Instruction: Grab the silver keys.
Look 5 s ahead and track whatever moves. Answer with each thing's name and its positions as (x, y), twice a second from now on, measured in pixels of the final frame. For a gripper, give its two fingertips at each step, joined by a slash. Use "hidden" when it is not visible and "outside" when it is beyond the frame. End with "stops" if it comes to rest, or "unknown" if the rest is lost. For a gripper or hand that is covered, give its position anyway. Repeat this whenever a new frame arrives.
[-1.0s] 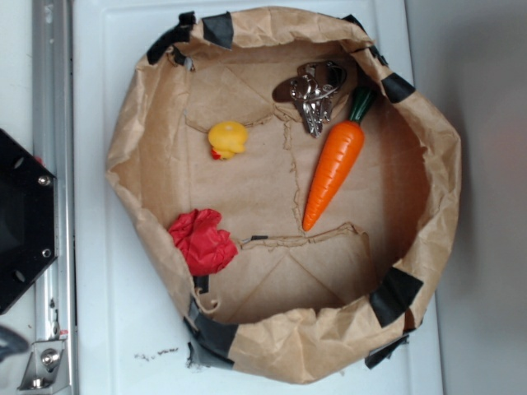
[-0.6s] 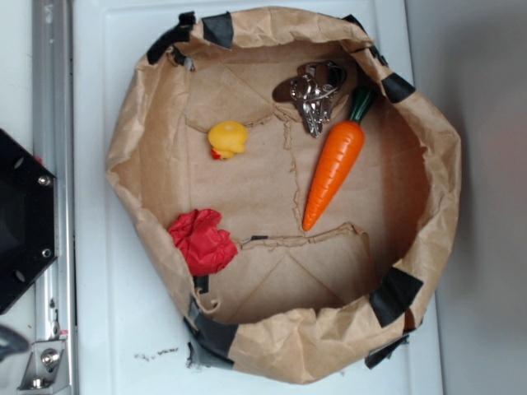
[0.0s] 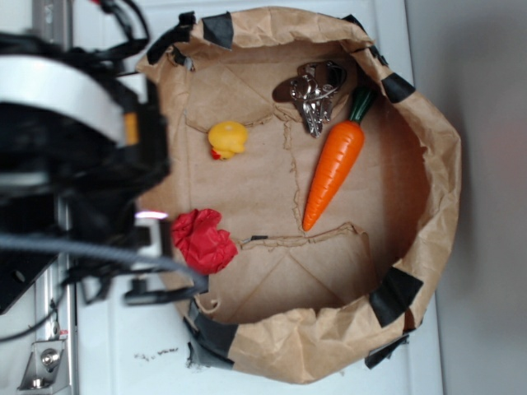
orange toy carrot: (337, 160) (337, 160) (337, 160) (337, 160) (337, 160) (337, 160) (337, 160) (337, 160) (338, 160) (361, 166) (373, 170)
black robot gripper: (142, 89)/(153, 212) (224, 92)/(242, 199) (268, 86)/(287, 183) (280, 75)/(300, 172) (292, 64)/(312, 162) (294, 56)/(315, 152) (289, 51)/(313, 143) (284, 46)/(310, 134) (285, 49)/(309, 133) (309, 66)/(326, 122) (326, 86)/(334, 105)

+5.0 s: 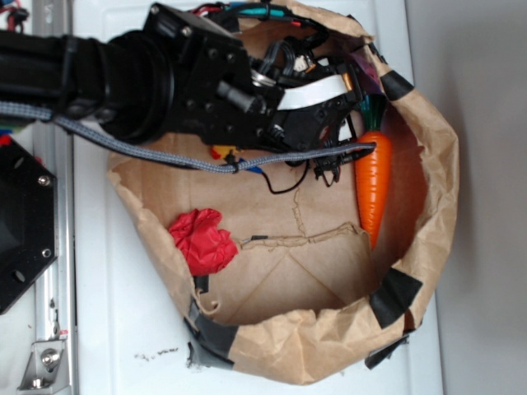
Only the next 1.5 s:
orange toy carrot: (373, 170) (360, 174) (348, 176) (348, 176)
black robot gripper: (326, 86)/(334, 105) (306, 87)/(313, 107) (247, 64)/(254, 84) (278, 107)/(283, 126)

